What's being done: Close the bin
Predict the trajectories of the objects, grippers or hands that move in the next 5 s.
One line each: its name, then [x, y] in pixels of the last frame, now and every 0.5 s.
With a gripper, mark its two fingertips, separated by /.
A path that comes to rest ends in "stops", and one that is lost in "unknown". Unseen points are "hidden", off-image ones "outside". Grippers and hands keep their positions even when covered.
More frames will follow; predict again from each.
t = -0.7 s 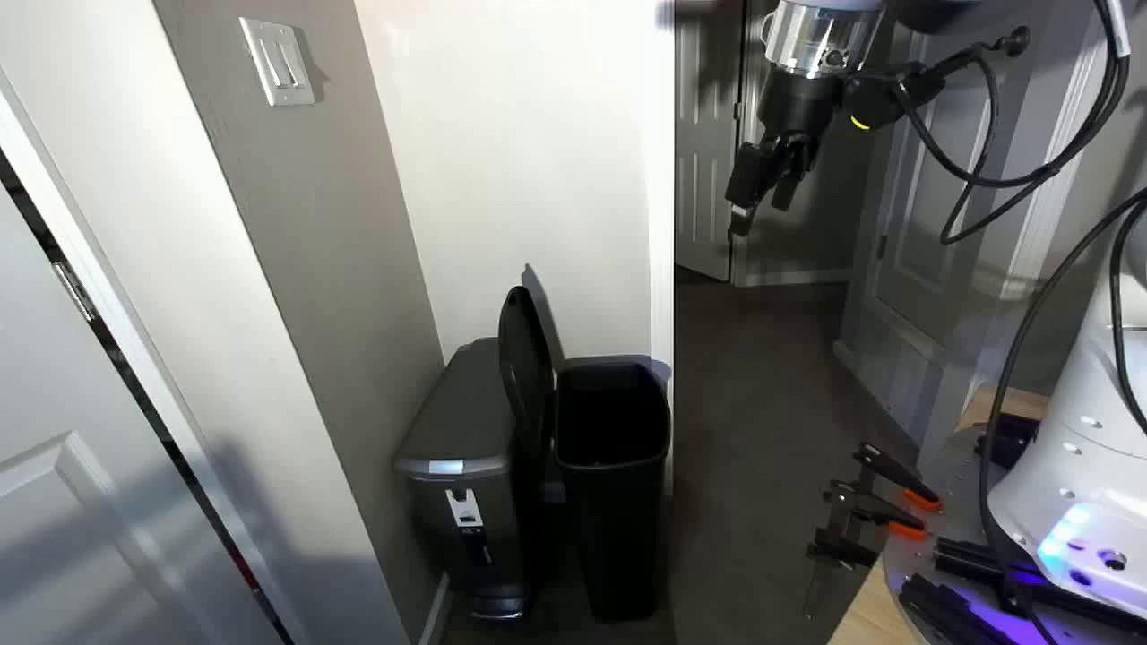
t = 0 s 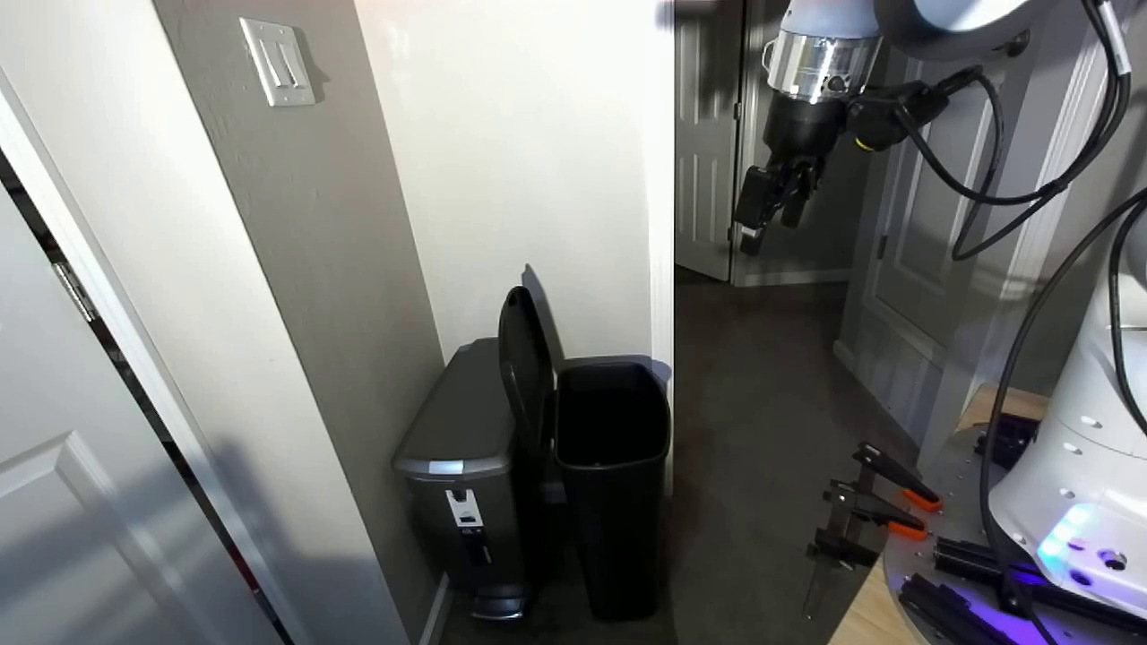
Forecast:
gripper: [788, 227]/[751, 251] [776, 202]/[739, 229] [726, 151]/[687, 180] [649, 145]/[607, 166] [607, 161]/[564, 177] [606, 161]/[563, 176] [600, 156]/[557, 173] [583, 171]/[541, 190] [572, 190]/[531, 211] [546, 227]/[499, 239] [545, 229]/[499, 241]

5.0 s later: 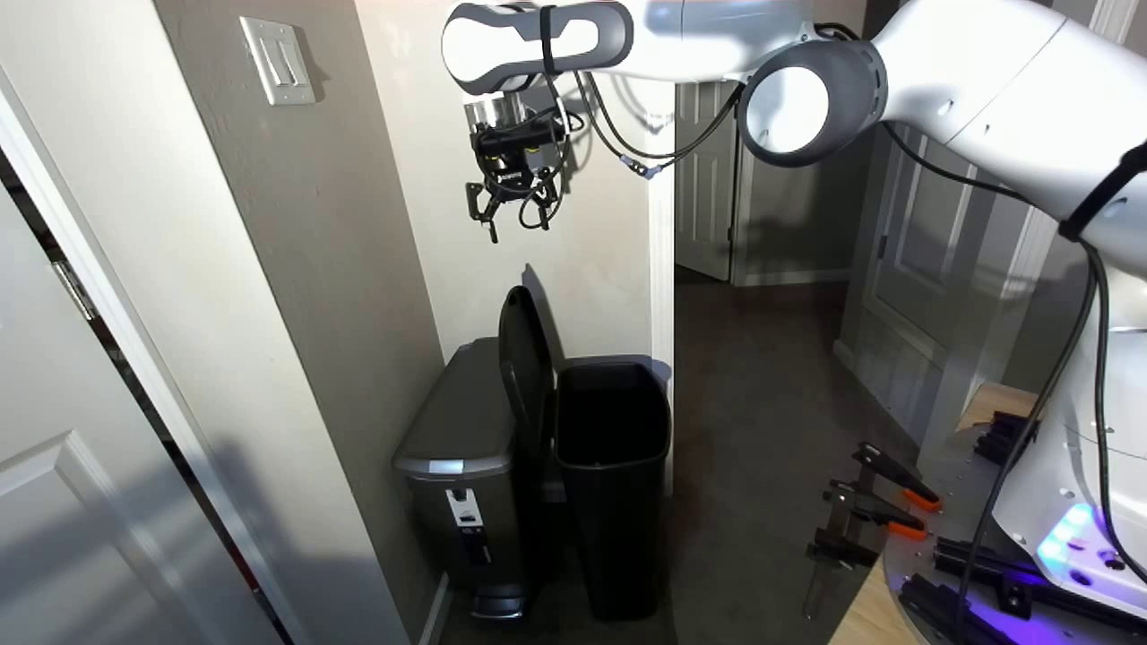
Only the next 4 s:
black bin lid: [525, 371] [525, 371] [525, 371] [525, 371] [525, 371] [525, 371] [527, 371] [543, 370] [597, 387]
gripper: [545, 229]/[499, 241] [546, 238]/[501, 251] [546, 277]/[502, 287] [534, 292]/[490, 297] [535, 303]/[491, 306] [545, 306]/[503, 308] [553, 306]/[511, 310] [575, 308]/[534, 316] [619, 294]/[582, 315]

